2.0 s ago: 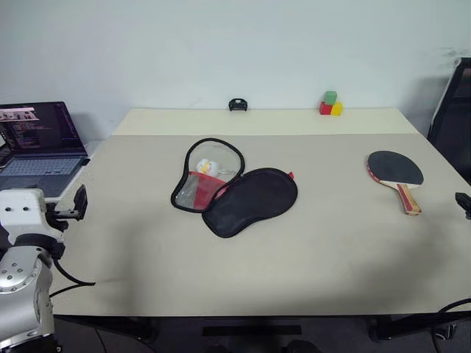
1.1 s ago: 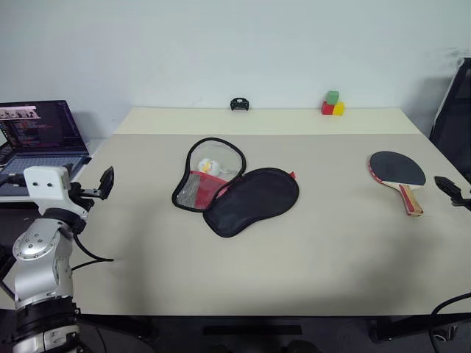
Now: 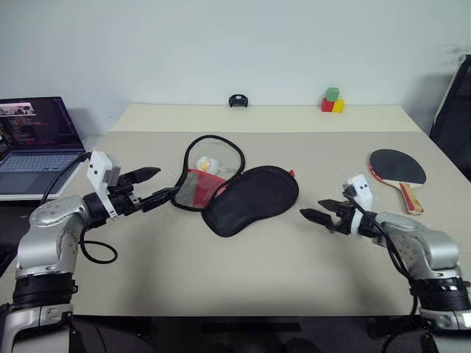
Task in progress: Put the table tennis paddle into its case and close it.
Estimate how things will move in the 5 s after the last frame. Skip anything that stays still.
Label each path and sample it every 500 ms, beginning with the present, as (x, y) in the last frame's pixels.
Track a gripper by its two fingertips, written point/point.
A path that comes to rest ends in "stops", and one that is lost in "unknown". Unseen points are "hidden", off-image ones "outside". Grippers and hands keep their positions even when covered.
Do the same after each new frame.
black and red paddle case: (233, 188) (233, 188) (232, 187) (232, 187) (241, 189) (260, 195) (266, 194) stops
white duck zipper charm: (207, 166) (207, 166) (207, 166) (207, 166) (213, 167) (227, 169) (233, 170) stops
left gripper: (161, 169)/(180, 188) (169, 171)/(186, 192) (169, 168)/(187, 190) (167, 170)/(185, 191) (177, 173)/(194, 194) (202, 178)/(218, 202) (215, 181)/(230, 206) (216, 181)/(230, 205) (217, 180)/(232, 204) stops
right gripper: (300, 210)/(317, 201) (277, 208)/(296, 202) (254, 207)/(271, 201) (251, 207)/(256, 204) (265, 210)/(270, 207) (292, 215)/(296, 212) (302, 208)/(305, 205) (305, 200)/(308, 198) (306, 199)/(310, 196) (303, 208)/(307, 205) (293, 213)/(299, 211)

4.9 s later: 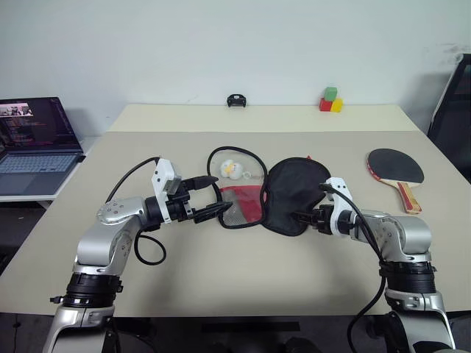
table tennis paddle: (397, 176) (397, 176) (397, 176) (397, 176) (397, 176) (397, 176) (397, 176) (395, 175) (386, 174) (386, 191) (380, 200)
left gripper: (219, 179)/(233, 203) (219, 178)/(233, 203) (219, 178)/(233, 202) (219, 178)/(234, 202) (220, 176)/(235, 200) (221, 176)/(236, 200) (222, 170)/(238, 195) (222, 170)/(236, 194) (219, 171)/(233, 194) (218, 174)/(233, 198) (220, 175)/(235, 200)
right gripper: (291, 215)/(297, 213) (300, 206)/(305, 204) (309, 198)/(313, 196) (316, 198)/(321, 195) (327, 193)/(336, 190) (354, 174)/(378, 165) (391, 185)/(417, 181) (385, 194)/(410, 188) (388, 195)/(403, 191) (386, 217)/(402, 213) (377, 225)/(393, 220)

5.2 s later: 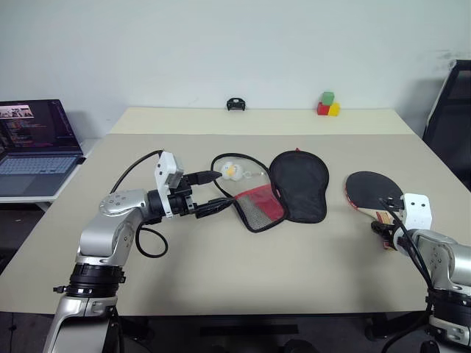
table tennis paddle: (376, 201) (372, 202) (369, 200) (350, 174) (333, 169) (316, 172) (298, 174) (297, 176) (300, 176) stops
left gripper: (222, 174)/(236, 199) (222, 175)/(236, 199) (216, 174)/(230, 199) (212, 175)/(227, 199) (212, 175)/(228, 199) (212, 175)/(228, 199) (213, 175)/(228, 199) (210, 176)/(226, 199) (196, 177)/(216, 195) (190, 182)/(211, 194) (214, 175)/(233, 187)
right gripper: (372, 224)/(388, 220) (368, 221)/(384, 218) (367, 219)/(382, 215) (347, 194)/(362, 190) (331, 190)/(345, 186) (313, 192)/(327, 188) (296, 193)/(309, 190) (284, 189)/(308, 186) (293, 179)/(315, 169) (307, 182)/(328, 169) (317, 181)/(337, 166)

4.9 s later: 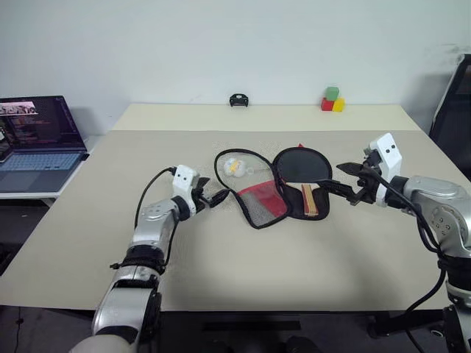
black and red paddle case: (275, 188) (278, 183) (288, 178) (304, 175) (304, 181) (304, 181) (303, 181) (300, 181) (295, 179) (289, 182) (278, 197)
table tennis paddle: (302, 176) (302, 176) (302, 176) (302, 176) (302, 176) (302, 176) (302, 176) (300, 176) (295, 175) (288, 178) (278, 191)
left gripper: (210, 178)/(230, 190) (228, 163)/(248, 175) (256, 157)/(277, 171) (292, 147)/(314, 163) (293, 138)/(314, 154) (238, 149)/(254, 168) (230, 152)/(247, 173) (228, 152)/(244, 174) (223, 158)/(239, 179) (212, 180)/(224, 204) (206, 206)/(214, 234)
right gripper: (316, 182)/(336, 166) (321, 179)/(342, 164) (329, 174)/(352, 159) (351, 158)/(375, 140) (355, 160)/(380, 144) (333, 179)/(355, 171) (320, 187)/(342, 180) (311, 189)/(332, 182) (303, 188)/(314, 184) (297, 191)/(304, 190) (288, 206)/(295, 205)

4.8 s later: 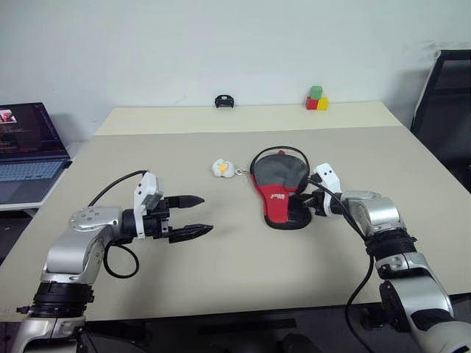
black and red paddle case: (282, 188) (272, 209) (265, 230) (265, 243) (265, 244) stops
table tennis paddle: (282, 183) (272, 203) (265, 222) (265, 233) (266, 235) stops
white duck zipper charm: (224, 168) (229, 170) (233, 176) (234, 184) (234, 186) (235, 186) stops
left gripper: (205, 200)/(213, 227) (209, 215)/(216, 244) (213, 230)/(216, 263) (213, 240)/(216, 274) (214, 240)/(216, 275) (213, 239)/(216, 274) (210, 231)/(215, 263) (188, 196)/(204, 217) (176, 188)/(196, 206) (205, 173)/(225, 185) (223, 172)/(242, 182)
right gripper: (292, 197)/(300, 196) (282, 219)/(288, 218) (275, 239)/(281, 238) (274, 252)/(280, 250) (274, 255)/(281, 253) (282, 257)/(291, 252) (296, 252)/(313, 240) (267, 224)/(283, 202) (250, 240)/(265, 217) (247, 238)/(262, 216) (246, 236)/(261, 214)

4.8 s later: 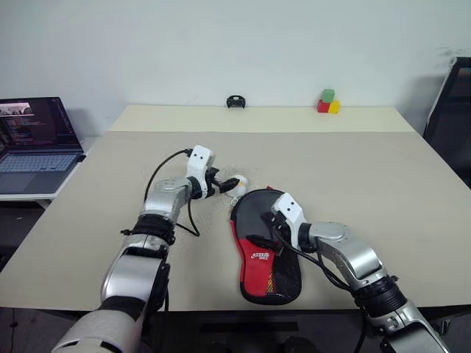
white duck zipper charm: (237, 186) (241, 186) (245, 187) (234, 186) (226, 184) (237, 178) (249, 173) (255, 164) (262, 157) (277, 166) (277, 181)
left gripper: (220, 170)/(240, 180) (228, 176)/(245, 185) (237, 181)/(251, 189) (227, 183)/(241, 189) (219, 182)/(234, 186) (231, 176)/(244, 181) (242, 171)/(255, 175) (249, 162)/(261, 167) (256, 154)/(268, 160) (271, 162)/(282, 169) (271, 178)/(284, 187)
right gripper: (246, 236)/(261, 215) (246, 235)/(262, 214) (246, 233)/(263, 213) (250, 231)/(268, 211) (253, 230)/(271, 210) (252, 231)/(270, 211) (251, 231)/(269, 211) (254, 232)/(273, 214) (258, 234)/(279, 218) stops

